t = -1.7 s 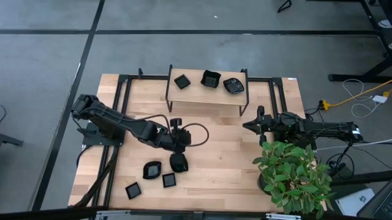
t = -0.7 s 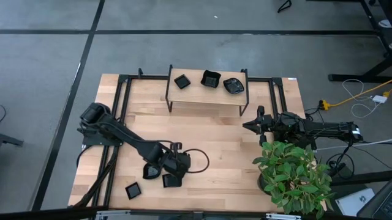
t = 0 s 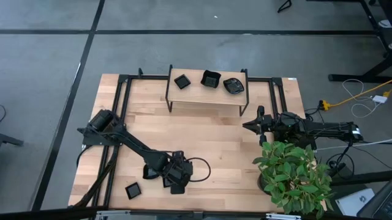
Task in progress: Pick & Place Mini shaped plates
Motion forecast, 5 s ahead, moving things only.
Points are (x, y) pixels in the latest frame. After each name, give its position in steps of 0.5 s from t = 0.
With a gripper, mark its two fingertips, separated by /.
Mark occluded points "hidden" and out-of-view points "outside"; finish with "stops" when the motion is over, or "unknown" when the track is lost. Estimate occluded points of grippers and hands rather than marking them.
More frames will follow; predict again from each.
black leaf-shaped mini plate: (179, 163) (180, 163) (181, 163) (183, 162) (189, 151) (198, 138) (212, 121) (224, 103) (233, 87) (231, 82) (231, 81)
robot's left gripper: (187, 172)/(187, 178) (184, 169)/(184, 174) (183, 169)/(183, 170) (184, 166)/(184, 166) (190, 157)/(190, 157) (195, 144)/(195, 144) (208, 128)/(208, 128) (225, 108)/(225, 108) (229, 89)/(229, 89) (228, 83)/(228, 83) (232, 83)/(232, 84)

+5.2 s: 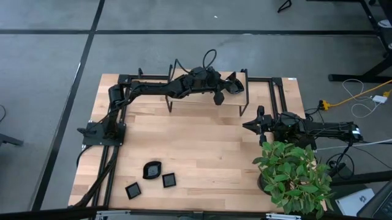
robot's left gripper: (231, 83)/(231, 83) (230, 83)/(231, 85) (232, 91)/(232, 94) (225, 106)/(225, 109) (214, 120)/(213, 123) (194, 134)/(194, 136) (177, 153)/(177, 156) (166, 168)/(167, 170) (159, 179)/(160, 182) (144, 186)/(145, 189) (136, 201)/(137, 204)

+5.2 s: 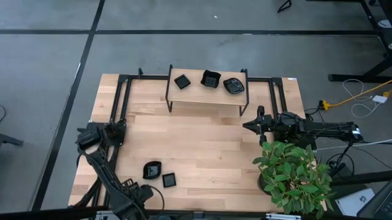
black square mini plate: (133, 191) (133, 191) (133, 191) (133, 188) (134, 187) (133, 187) (133, 186) (137, 177) (145, 164) (156, 147) (162, 126)
robot's left gripper: (137, 200)/(138, 203) (136, 197)/(137, 200) (137, 197)/(137, 197) (138, 196)/(138, 196) (133, 193)/(135, 197) (133, 190)/(136, 196) (134, 192)/(134, 192) (138, 187)/(139, 187) (148, 170)/(148, 170) (159, 154)/(159, 154) (166, 130)/(166, 130)

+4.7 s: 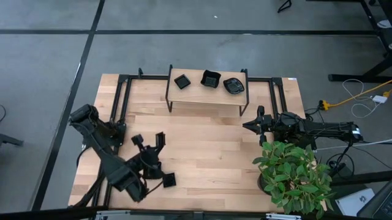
black square mini plate: (160, 140) (164, 117) (170, 98) (177, 88) (184, 83) (184, 81) hidden hidden hidden hidden hidden
robot's left gripper: (163, 145)/(163, 146) (167, 122)/(167, 122) (173, 101)/(173, 101) (184, 96)/(184, 96) (190, 92)/(190, 92) (186, 80)/(186, 80) (185, 80)/(185, 80) (185, 80)/(185, 81) (184, 79)/(186, 83) (185, 83)/(188, 87) (186, 82)/(187, 86)

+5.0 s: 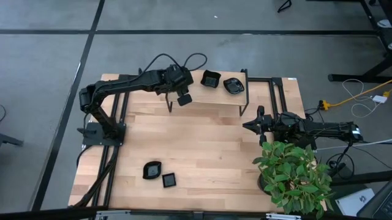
robot's left gripper: (186, 82)/(187, 86) (186, 80)/(187, 85) (187, 84)/(187, 84) (186, 80)/(186, 80) (184, 81)/(184, 81) (183, 80)/(185, 82) (186, 86)/(188, 89) (194, 110)/(195, 114) (193, 140)/(194, 144) (188, 161)/(188, 166) (179, 182)/(178, 187)

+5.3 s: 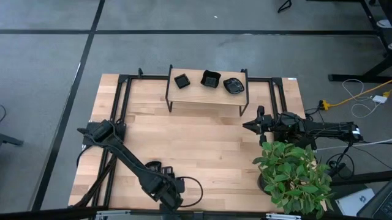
robot's left gripper: (173, 189)/(173, 193) (171, 185)/(171, 190) (170, 184)/(171, 188) (171, 186)/(171, 186) (176, 180)/(176, 180) (186, 167)/(186, 167) (195, 153)/(195, 153) (200, 135)/(200, 135) (197, 106)/(197, 106) (190, 84)/(190, 84) (185, 83)/(185, 83)

